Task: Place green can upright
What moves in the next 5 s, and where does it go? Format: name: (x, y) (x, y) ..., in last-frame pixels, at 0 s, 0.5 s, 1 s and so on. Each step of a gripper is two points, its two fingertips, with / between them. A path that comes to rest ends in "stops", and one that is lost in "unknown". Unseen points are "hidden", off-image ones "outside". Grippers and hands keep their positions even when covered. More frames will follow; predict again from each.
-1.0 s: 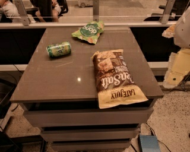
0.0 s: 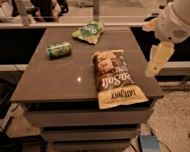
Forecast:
robot gripper: (149, 75)/(143, 28) (124, 67)/(118, 24) (99, 65)/(93, 23) (95, 65)/(88, 24) (83, 64)/(75, 25) (70, 62)/(61, 26) (64, 62)/(54, 29) (59, 62)/(49, 31) (58, 62)/(48, 32) (57, 61)/(50, 38) (56, 57)/(52, 42)

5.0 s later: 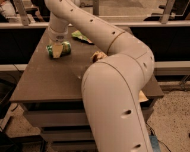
green can: (58, 49) (57, 46) (55, 42) (51, 37) (49, 35) (49, 36) (51, 42) (54, 45) (55, 46) (57, 46) (57, 45)
robot gripper: (56, 57)/(52, 42) (54, 54)/(51, 40) (51, 48)/(47, 33) (45, 42)/(44, 29) (41, 38)/(42, 26) (41, 37)/(43, 27) (43, 43)/(46, 33) (46, 46)/(48, 36) (47, 47)/(50, 37) (49, 47)/(52, 37) (50, 48)/(53, 37)

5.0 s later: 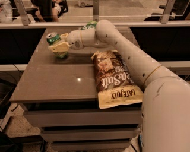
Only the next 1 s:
green can: (57, 45) (61, 47) (61, 47)
robot gripper: (50, 48)/(53, 37) (57, 53)/(64, 34) (67, 52)/(75, 29)

